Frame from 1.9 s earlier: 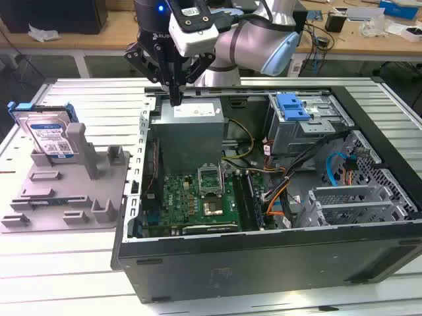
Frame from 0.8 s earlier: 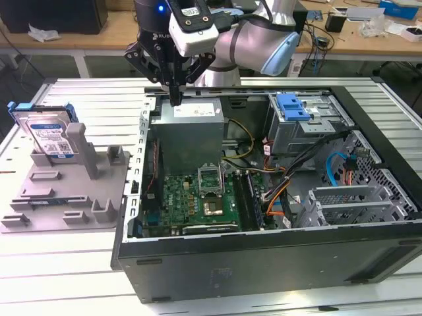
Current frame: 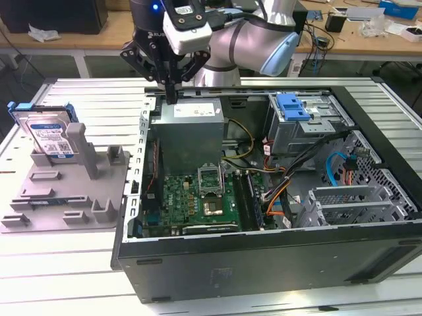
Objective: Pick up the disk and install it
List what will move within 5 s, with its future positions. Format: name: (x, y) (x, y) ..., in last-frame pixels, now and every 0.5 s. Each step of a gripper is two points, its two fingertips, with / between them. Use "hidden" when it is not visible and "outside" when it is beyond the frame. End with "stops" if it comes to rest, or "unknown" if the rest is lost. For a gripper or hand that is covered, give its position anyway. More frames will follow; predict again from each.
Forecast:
gripper: (175, 105)/(175, 105) (167, 102)/(167, 102) (156, 102)/(155, 102) (145, 101)/(145, 101) (133, 100)/(132, 100) (122, 99)/(122, 99) (114, 97)/(113, 97) (105, 96)/(105, 96) (98, 95)/(97, 95) (89, 95)/(89, 95) (81, 94)/(80, 94)

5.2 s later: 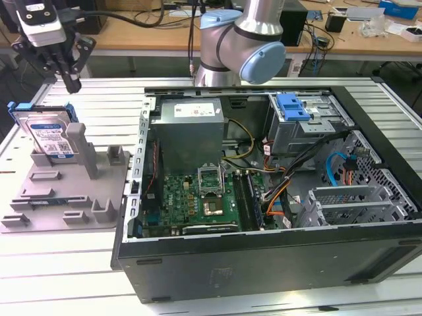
gripper: (77, 94)/(77, 94) (67, 93)/(67, 93) (58, 93)/(57, 93) (53, 92)/(52, 92) (52, 92)/(52, 92) (52, 92)/(52, 92) (52, 92)/(52, 92) (52, 92)/(52, 92) (50, 93)/(49, 93) stops

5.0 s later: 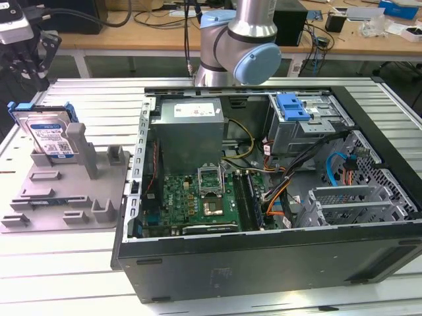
gripper: (47, 92)/(47, 93) (52, 92)/(41, 93) (55, 90)/(33, 93) (53, 90)/(31, 94) (53, 90)/(31, 95) (52, 89)/(31, 95) (51, 89)/(30, 96) stops

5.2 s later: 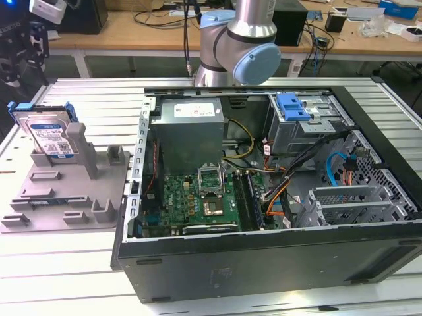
gripper: (46, 89)/(31, 100) (44, 89)/(32, 100) (43, 90)/(32, 101) (42, 91)/(33, 102) (41, 91)/(33, 103) (41, 92)/(33, 103) (41, 92)/(32, 104) (33, 93)/(25, 104) (32, 94)/(23, 105) (33, 96)/(24, 108) (34, 98)/(25, 109)

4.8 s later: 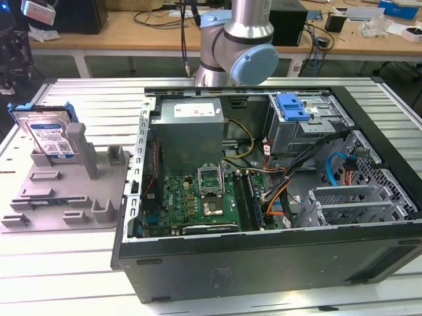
gripper: (34, 97)/(25, 109) (35, 99)/(26, 110) (35, 101)/(27, 112) (36, 103)/(28, 114) (36, 105)/(28, 116) (37, 106)/(28, 117) (37, 107)/(29, 118) (38, 108)/(30, 119) (39, 110)/(30, 121) stops

